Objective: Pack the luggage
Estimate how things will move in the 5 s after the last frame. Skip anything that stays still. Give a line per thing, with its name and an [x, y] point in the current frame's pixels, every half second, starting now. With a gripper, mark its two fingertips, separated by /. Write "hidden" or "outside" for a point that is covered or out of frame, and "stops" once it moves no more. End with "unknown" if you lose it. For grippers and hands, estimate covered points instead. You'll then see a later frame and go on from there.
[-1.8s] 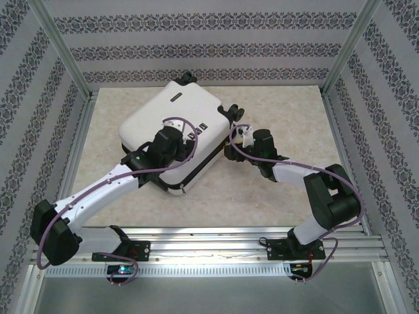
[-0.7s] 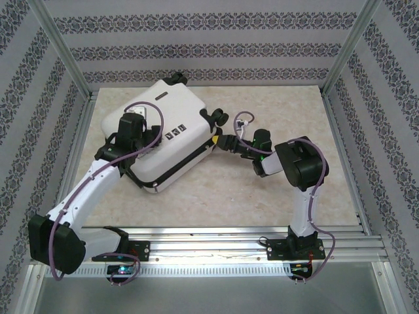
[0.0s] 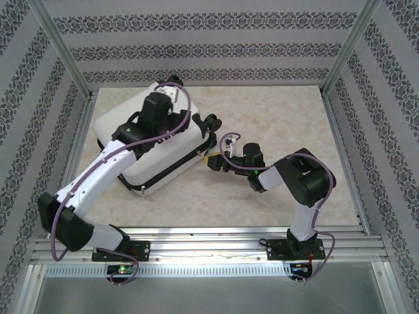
robot's left gripper: [163, 109]/[184, 114] [182, 107]/[201, 113] [183, 108]/[202, 114] [183, 109]/[203, 115] [183, 110]/[202, 115] [182, 115]/[200, 119] [182, 116]/[201, 119] [185, 120]/[203, 125] [179, 133]/[196, 137] stops
robot's right gripper: [205, 158]/[211, 156] [200, 157]/[206, 154] [197, 159]/[202, 156] [197, 156]/[200, 155] [198, 157]/[198, 157] [203, 153]/[203, 153] [210, 148]/[210, 148] [214, 148]/[214, 148] [211, 157]/[211, 157] [215, 148]/[215, 148] [214, 145]/[214, 145]

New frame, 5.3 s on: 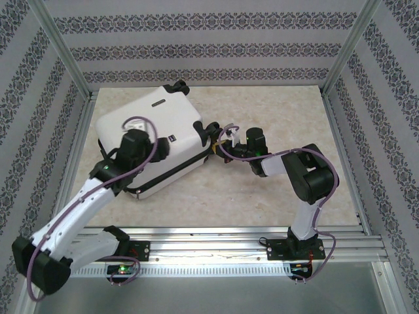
white wheeled suitcase: [154, 141] [150, 140] [151, 136] [160, 123] [162, 122] [162, 121] [163, 120] [164, 119] [164, 119] [164, 120] [163, 125]
robot's left gripper: [142, 145]/[164, 142] [103, 163]/[124, 149] [100, 146]/[119, 132] [113, 104]/[128, 98] [159, 96]/[179, 102] [209, 120]/[220, 136] [213, 122]/[221, 141] [212, 120]/[216, 139] [213, 125]/[214, 134] [212, 126]/[214, 135] [209, 134]/[211, 144]
robot's right gripper: [212, 146]/[212, 146] [209, 148]/[209, 148] [207, 150]/[207, 150] [204, 156]/[204, 155] [208, 153]/[208, 153] [209, 151]/[209, 151] [211, 149]/[211, 149] [212, 148]/[212, 148] [212, 147]/[212, 147] [214, 143]/[214, 143] [211, 136]/[211, 136]

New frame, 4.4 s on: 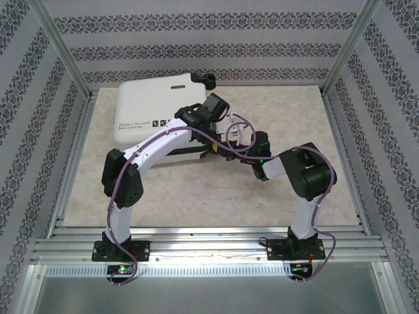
white wheeled suitcase: [164, 119] [163, 124] [162, 129] [164, 132] [159, 129] [142, 123] [142, 123] [143, 123] [145, 122] [170, 118] [197, 113]
robot's left gripper: [213, 126]/[214, 135] [209, 132]/[211, 141] [212, 145]/[213, 155] [209, 156]/[211, 166] [185, 140]/[196, 148] [157, 135]/[174, 138] [143, 152]/[161, 148] [156, 166]/[173, 159] [160, 163]/[179, 154] [156, 160]/[178, 154] [144, 140]/[167, 137]
robot's right gripper: [214, 144]/[214, 144] [212, 139]/[212, 139] [213, 122]/[213, 122] [221, 119]/[221, 119] [240, 128]/[240, 128] [227, 112]/[234, 112] [203, 105]/[214, 97] [195, 107]/[203, 99] [200, 105]/[201, 105] [224, 120]/[226, 119] [228, 141]/[231, 140]

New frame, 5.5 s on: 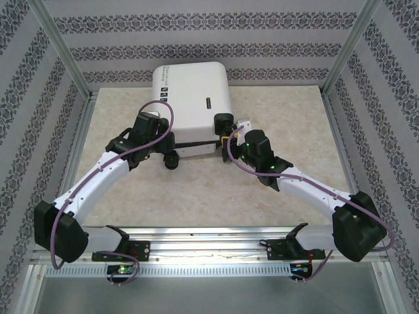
robot's left gripper: [149, 139]/[169, 139] [154, 144]/[162, 144] [154, 136]/[162, 133] [157, 133]/[164, 129] [157, 133]/[164, 129] [156, 133]/[163, 129] [156, 133]/[162, 129] [154, 133]/[161, 129] [152, 135]/[159, 131] stops
robot's right gripper: [224, 139]/[227, 138] [224, 139]/[228, 138] [227, 161]/[236, 158] [217, 150]/[226, 146] [223, 141]/[227, 140] [222, 141]/[226, 140] [222, 142]/[222, 142] [227, 140]/[227, 140] [217, 140]/[221, 137] [215, 145]/[220, 141] [216, 149]/[224, 145]

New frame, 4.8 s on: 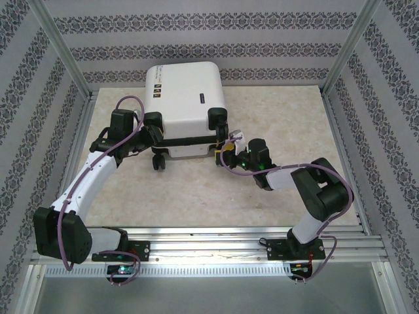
white wheeled suitcase: [186, 111] [185, 112] [185, 112] [185, 112] [184, 112] [183, 111] [183, 111] [183, 111] [182, 111] [181, 111] [174, 113]
robot's left gripper: [152, 138]/[159, 134] [152, 138]/[159, 134] [152, 139]/[158, 135] [152, 140]/[158, 136] [152, 140]/[159, 136] [153, 140]/[159, 136] [153, 140]/[159, 136] [153, 140]/[159, 136] [153, 140]/[159, 136] [152, 141]/[158, 137] [141, 141]/[147, 138]
robot's right gripper: [215, 152]/[223, 147] [215, 145]/[223, 142] [220, 144]/[220, 143] [214, 148]/[219, 146] [213, 145]/[222, 143] [219, 142]/[219, 141] [221, 143]/[221, 143] [218, 142]/[220, 140] [214, 141]/[218, 138] [218, 137]/[218, 137] [218, 140]/[218, 140]

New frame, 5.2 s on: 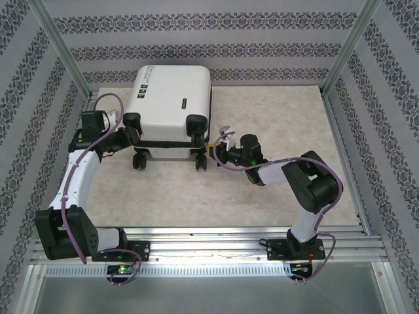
white wheeled suitcase: [170, 114] [169, 114] [169, 114] [169, 114] [169, 114] [169, 114] [170, 115] [171, 118] [170, 123] [168, 126] [167, 122]
robot's left gripper: [128, 138]/[135, 135] [133, 122]/[148, 120] [180, 142]/[195, 143] [190, 140]/[204, 141] [195, 139]/[199, 140] [194, 140]/[201, 141] [192, 142]/[199, 144] [191, 146]/[198, 148] [183, 157]/[190, 159] [172, 163]/[179, 165] [164, 160]/[170, 160]
robot's right gripper: [208, 147]/[208, 147] [204, 147]/[204, 147] [204, 148]/[204, 148] [205, 149]/[205, 149] [208, 147]/[208, 147] [211, 143]/[211, 143] [212, 136]/[213, 136] [214, 129]/[214, 129] [221, 114]/[221, 114] [225, 114]/[225, 114] [225, 113]/[225, 113]

